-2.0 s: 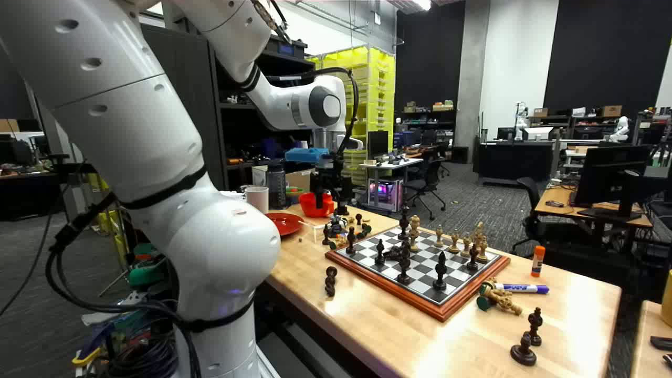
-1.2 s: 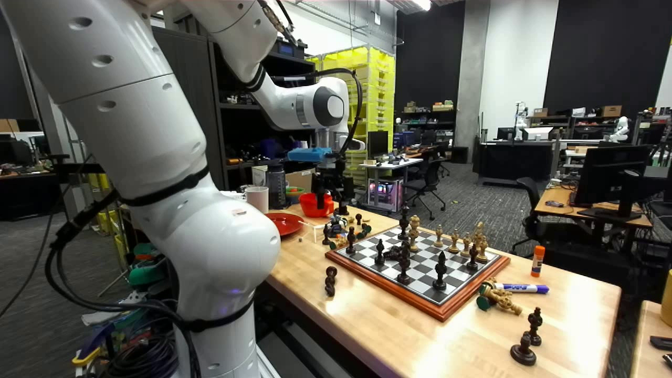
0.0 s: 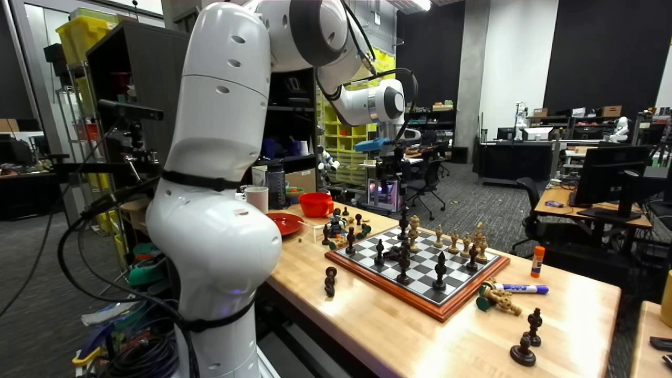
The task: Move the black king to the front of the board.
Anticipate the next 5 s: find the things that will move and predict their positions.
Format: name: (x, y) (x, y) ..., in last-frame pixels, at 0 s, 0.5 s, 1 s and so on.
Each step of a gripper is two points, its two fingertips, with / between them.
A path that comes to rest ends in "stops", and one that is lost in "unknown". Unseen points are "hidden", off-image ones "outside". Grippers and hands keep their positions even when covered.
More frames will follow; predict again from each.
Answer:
black chess king: (403, 224) (403, 224) (403, 224) (403, 224) (403, 224) (402, 221) (395, 210) (396, 190) (398, 177) (405, 206) (411, 196)
gripper: (402, 195)/(385, 193) (401, 196)/(384, 193) (405, 202)/(388, 199) (412, 208)/(396, 205) (412, 213)/(401, 210) (409, 213)/(404, 212) (402, 199)/(396, 198) (397, 161)/(389, 162) (405, 178)/(398, 178) (419, 197)/(412, 195) (420, 183)/(412, 182)

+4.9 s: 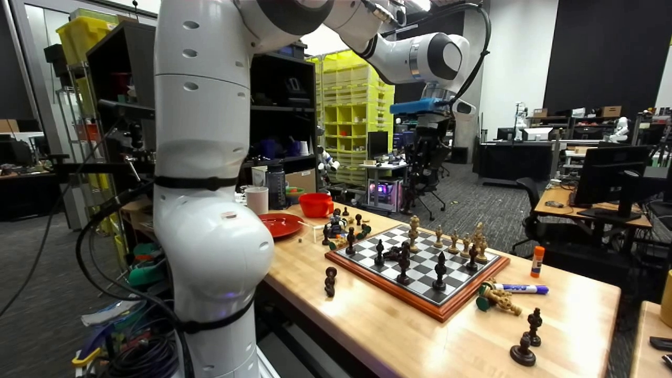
black chess king: (410, 195) (420, 201) (427, 207) (411, 209) (392, 215) (381, 224) (380, 232) (385, 240) (390, 246) (394, 252) (398, 256)
gripper: (420, 184)/(412, 183) (422, 185)/(414, 183) (438, 198)/(430, 195) (422, 192)/(412, 189) (397, 202)/(387, 200) (383, 216)/(373, 214) (383, 221)/(373, 220) (390, 228)/(380, 228) (397, 232)/(386, 232) (401, 238)/(390, 238) (402, 241)/(391, 240)

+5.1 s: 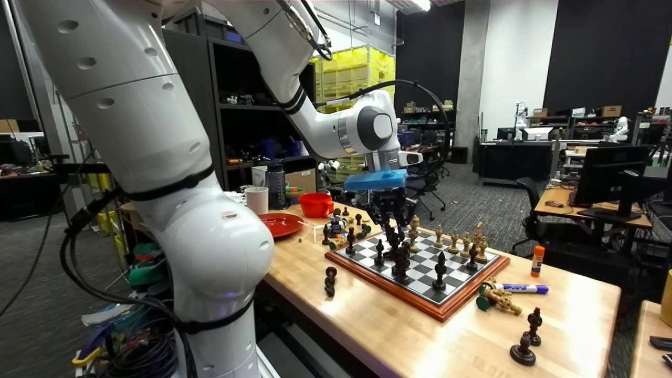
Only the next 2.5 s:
gripper: (402, 241)/(391, 240) (399, 241)/(388, 241) (395, 240)/(385, 239) (395, 239)/(384, 239) (403, 234)/(378, 233) (403, 216)/(372, 213)

